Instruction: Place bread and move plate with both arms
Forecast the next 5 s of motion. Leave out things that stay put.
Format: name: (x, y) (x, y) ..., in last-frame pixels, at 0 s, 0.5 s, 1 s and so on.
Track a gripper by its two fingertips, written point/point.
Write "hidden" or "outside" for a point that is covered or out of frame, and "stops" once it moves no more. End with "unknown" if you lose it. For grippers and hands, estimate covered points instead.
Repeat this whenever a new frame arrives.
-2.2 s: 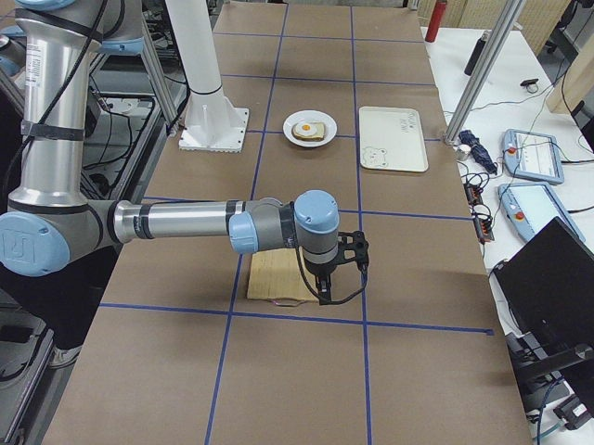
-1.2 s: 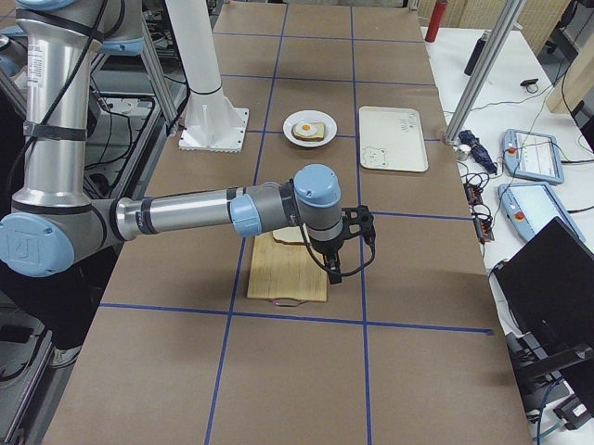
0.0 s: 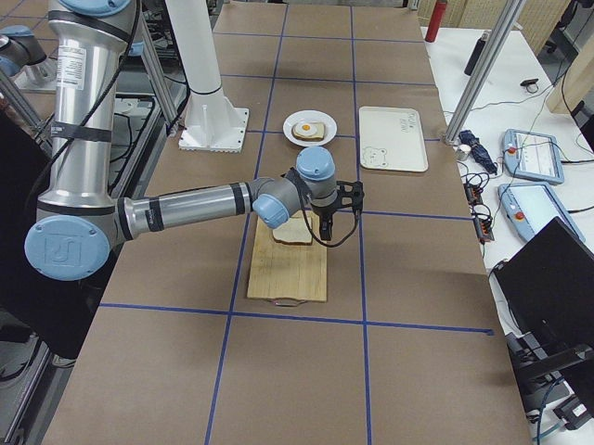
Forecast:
robot's right gripper: (331, 211)/(330, 238) (326, 217)/(324, 242) (318, 230)/(317, 248) (312, 238)/(311, 250) (310, 237)/(309, 247) (309, 238)/(309, 239) (307, 234)/(307, 235) (308, 232)/(308, 232) (311, 227)/(311, 228) (310, 231)/(310, 232) (311, 217)/(311, 217)

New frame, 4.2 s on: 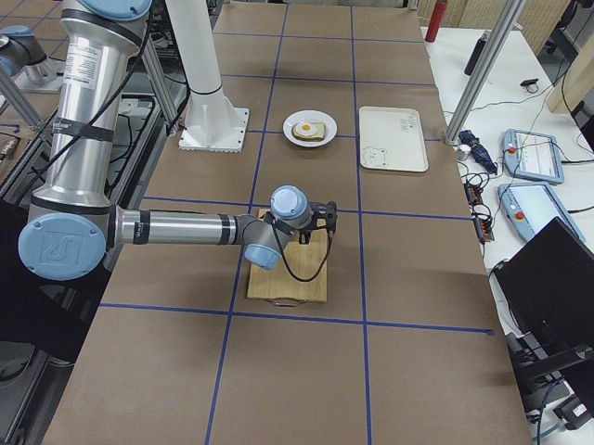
plain bread slice: (292, 230) hidden hidden hidden hidden hidden hidden hidden (311, 125) stops
robot's right gripper: (310, 229)/(310, 229) (310, 227)/(310, 228) (313, 211)/(313, 212) (321, 186)/(321, 187) (329, 150)/(330, 151) (321, 122)/(321, 122) (310, 110)/(310, 111) (311, 115)/(311, 116) (319, 123)/(319, 124) (324, 132)/(324, 132) (334, 133)/(336, 144)

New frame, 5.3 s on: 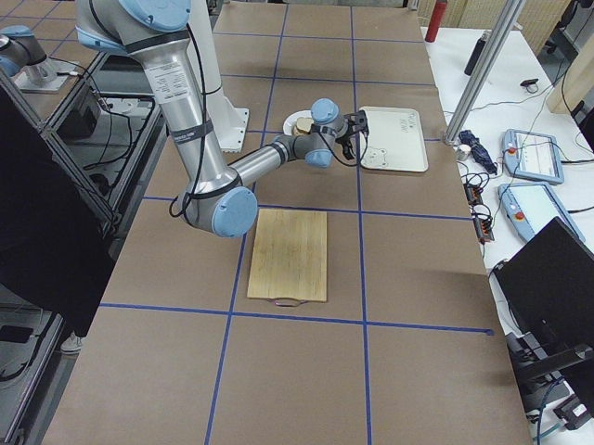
robot's left gripper: outside outside outside (338, 8)/(334, 8) (333, 40)/(330, 39) (320, 75)/(319, 73) (314, 91)/(313, 90) (309, 104)/(308, 103) (304, 112)/(304, 110) (305, 114)/(305, 113) (307, 117)/(307, 116)
robot's right gripper: (347, 135)/(351, 154) (378, 167)/(384, 189) (366, 248)/(376, 275) (310, 311)/(315, 345) (301, 309)/(304, 343) (311, 296)/(314, 330) stops

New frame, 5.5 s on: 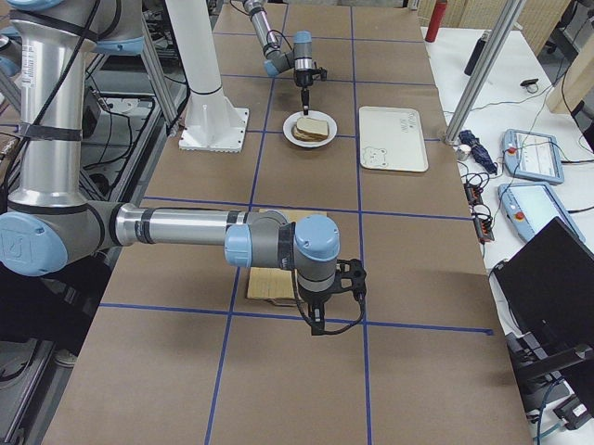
plain bread slice: (312, 126) (312, 127) (311, 128) (310, 129) (309, 129) (315, 126) (325, 121) (351, 119) (380, 117) (392, 120) (397, 126)
white round plate: (310, 129) (309, 130) (309, 130) (308, 131) (307, 131) (312, 128) (321, 123) (347, 121) (375, 119) (388, 123) (393, 129)
bread slice with fried egg: (309, 131) (308, 132) (308, 133) (307, 134) (306, 134) (311, 132) (320, 127) (347, 126) (375, 124) (388, 127) (393, 133)
robot's left gripper: (307, 119)/(307, 118) (306, 120)/(305, 120) (304, 121)/(304, 121) (304, 121)/(304, 121) (303, 120)/(303, 119) (303, 118)/(303, 117) (312, 111)/(312, 111) (333, 104)/(334, 103) (362, 111)/(363, 110) (375, 123)/(375, 123) (375, 125)/(377, 125)

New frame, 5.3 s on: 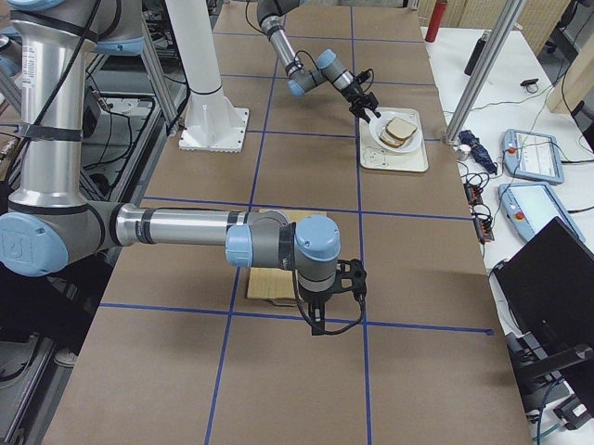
robot's left gripper: (373, 124)/(380, 119) (359, 113)/(370, 105) (348, 102)/(354, 98) (346, 79)/(342, 84) (364, 43)/(355, 54) (371, 7)/(360, 19) outside/(346, 3) outside outside outside outside
robot's right gripper: (315, 295)/(318, 329) (314, 296)/(317, 329) (314, 296)/(317, 330) (312, 298)/(315, 332) (311, 299)/(313, 333) (310, 300)/(312, 334) (310, 301)/(311, 335) stops

